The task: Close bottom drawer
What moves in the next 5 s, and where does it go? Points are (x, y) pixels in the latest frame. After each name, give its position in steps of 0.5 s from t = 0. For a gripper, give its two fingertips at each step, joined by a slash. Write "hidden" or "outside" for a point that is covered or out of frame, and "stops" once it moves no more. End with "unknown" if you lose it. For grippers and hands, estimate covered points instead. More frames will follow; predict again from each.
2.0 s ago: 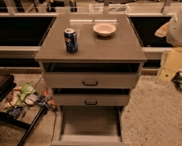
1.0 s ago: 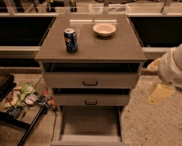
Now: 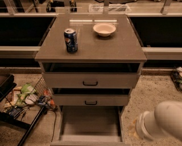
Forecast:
robot gripper with yellow fingers: (129, 127)/(130, 133) (130, 143)/(131, 145) (126, 144)/(128, 145) (119, 145)/(120, 145) (111, 145)/(112, 145) outside outside outside outside outside outside

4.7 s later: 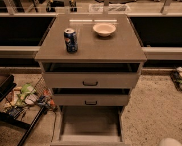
grey drawer with black handle: (90, 127) (90, 127) (91, 122) (91, 118) (91, 118) (91, 116) (91, 114) stops
robot gripper with yellow fingers: outside outside outside (88, 142)/(89, 145) (88, 140)/(88, 143) (89, 134)/(89, 137) (90, 128)/(91, 131) (91, 123)/(92, 126) (91, 125)/(91, 128) (96, 127)/(96, 131) (102, 127)/(102, 132)

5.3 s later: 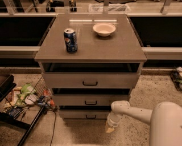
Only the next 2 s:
robot gripper with yellow fingers: (106, 127)/(107, 132) (115, 123)/(116, 128) (124, 120)/(126, 124) (132, 117)/(135, 121) (141, 114)/(144, 118)

